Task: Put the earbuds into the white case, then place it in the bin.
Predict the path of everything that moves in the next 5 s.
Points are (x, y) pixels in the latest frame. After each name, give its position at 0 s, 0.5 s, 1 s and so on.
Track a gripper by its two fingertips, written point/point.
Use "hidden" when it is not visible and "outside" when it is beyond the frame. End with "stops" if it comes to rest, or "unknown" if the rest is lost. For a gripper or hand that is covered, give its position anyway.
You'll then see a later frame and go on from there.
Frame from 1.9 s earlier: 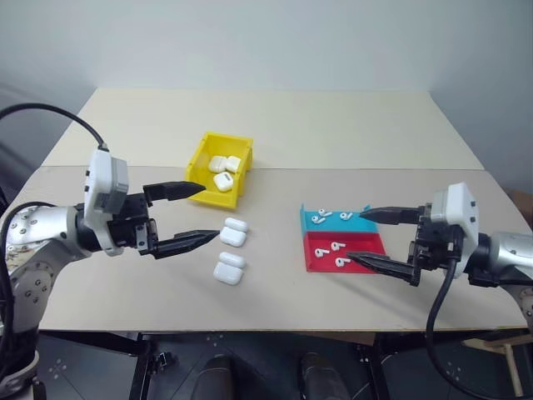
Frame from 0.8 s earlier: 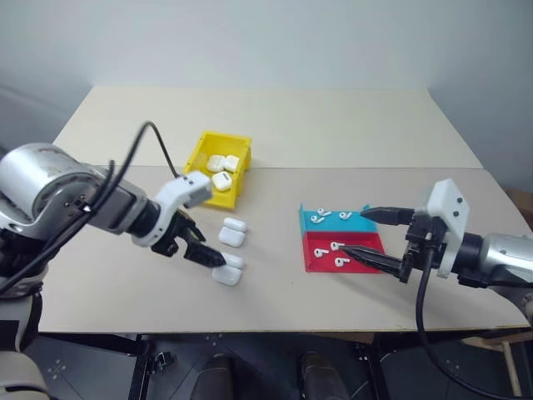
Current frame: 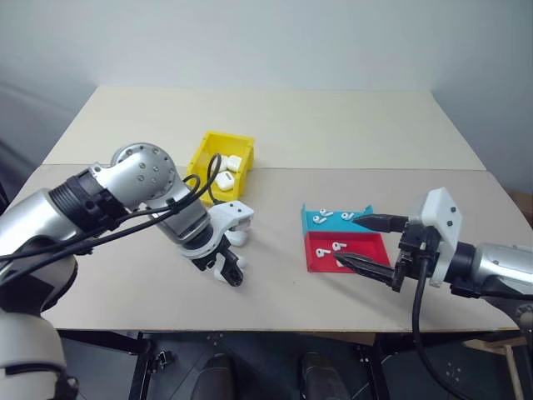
white earbud charging case: (230, 268) (230, 268) (232, 268) (231, 265) (225, 265) (218, 267) stops
left gripper: (218, 253)/(240, 284) (218, 260)/(242, 283) (218, 267)/(241, 284) (217, 267)/(238, 281) (211, 268)/(230, 284) (202, 266)/(222, 288) (195, 263)/(216, 289) (197, 262)/(219, 289) (203, 263)/(226, 285) (205, 265)/(229, 284) (204, 268)/(227, 286)
right gripper: (351, 220)/(333, 254) (352, 223)/(332, 257) (351, 224)/(332, 258) (351, 222)/(330, 257) (349, 220)/(329, 254) (350, 222)/(330, 256) (350, 222)/(330, 256) (349, 221)/(329, 256) (348, 223)/(329, 258) (346, 226)/(329, 263) (345, 227)/(330, 266)

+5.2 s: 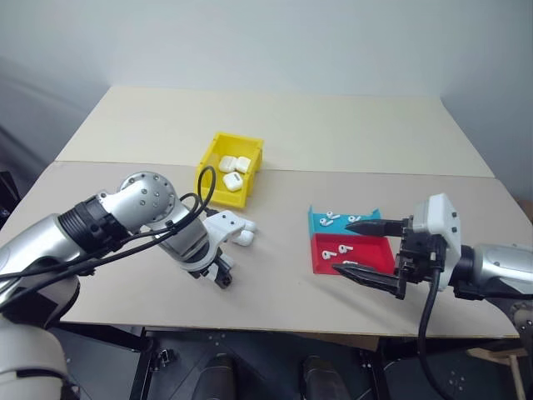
white earbud charging case: (217, 267) (223, 234) (234, 183) (255, 178) (272, 204) (279, 226) (281, 235) (281, 235) (282, 232) (286, 214) (296, 208)
white earbud: (349, 265) (349, 265) (349, 265) (348, 264) (347, 264) (346, 263) (346, 263) (345, 263) (344, 250) (341, 189) (314, 175)
left gripper: (204, 269)/(226, 287) (212, 235)/(233, 251) (228, 181)/(251, 201) (253, 170)/(273, 201) (274, 188)/(288, 235) (283, 205)/(292, 258) (284, 213)/(294, 266) (284, 215)/(295, 267) (284, 213)/(296, 265) (288, 197)/(300, 245) (298, 196)/(308, 239)
right gripper: (345, 227)/(331, 266) (347, 224)/(334, 263) (350, 219)/(338, 258) (355, 221)/(347, 256) (361, 229)/(356, 255) (354, 244)/(352, 268) (347, 251)/(347, 271) (345, 255)/(344, 268) (342, 244)/(340, 253) (339, 179)/(334, 187) (312, 162)/(307, 172)

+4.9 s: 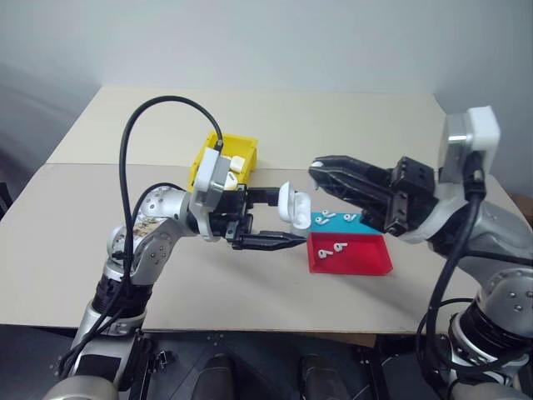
white earbud charging case: (295, 208) (299, 206) (296, 204) (287, 199) (277, 194) (269, 190) (265, 191) (263, 190) (265, 185) (278, 178) (284, 179)
white earbud: (316, 173) (303, 185) (299, 185) (291, 184) (282, 184) (273, 181) (269, 181) (266, 180) (269, 175) (284, 168) (290, 170)
white earbud: (321, 221) (321, 221) (321, 221) (321, 221) (321, 221) (321, 220) (319, 219) (317, 219) (324, 195) (326, 158) (289, 173)
left gripper: (297, 196)/(306, 240) (301, 194)/(313, 237) (299, 193)/(311, 235) (290, 187)/(302, 229) (280, 182)/(293, 224) (271, 177)/(285, 219) (268, 178)/(282, 219) (265, 178)/(281, 218) (267, 172)/(282, 215) (280, 168)/(294, 207) (287, 168)/(300, 208)
right gripper: (314, 160)/(309, 170) (303, 173)/(297, 184) (303, 175)/(297, 187) (310, 181)/(307, 197) (316, 188)/(316, 207) (315, 202)/(318, 221) (314, 211)/(319, 226) (314, 216)/(318, 224) (320, 191)/(320, 200) (327, 147)/(325, 156) (292, 161)/(288, 170)

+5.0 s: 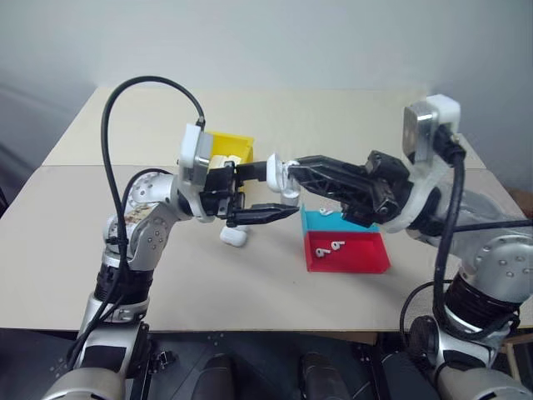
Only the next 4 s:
white earbud charging case: (284, 179) (285, 181) (284, 180) (290, 182) (310, 193) (302, 192) (259, 160) (221, 152) (222, 175)
white earbud: (290, 170) (291, 171) (290, 170) (295, 174) (315, 184) hidden hidden hidden hidden
white earbud: (289, 173) (290, 182) (290, 184) (296, 188) (316, 198) hidden hidden hidden hidden
left gripper: (286, 168)/(300, 208) (288, 170)/(301, 209) (287, 169)/(300, 209) (292, 173)/(304, 211) (312, 182)/(319, 218) (300, 177)/(310, 212) (255, 150)/(272, 177) (207, 142)/(234, 154) (202, 144)/(240, 152)
right gripper: (292, 160)/(288, 169) (291, 173)/(286, 182) (306, 170)/(299, 187) (313, 153)/(308, 166) (279, 164)/(277, 169) (306, 177)/(305, 182) (342, 176)/(340, 180) (335, 194)/(333, 198) (333, 193)/(331, 197)

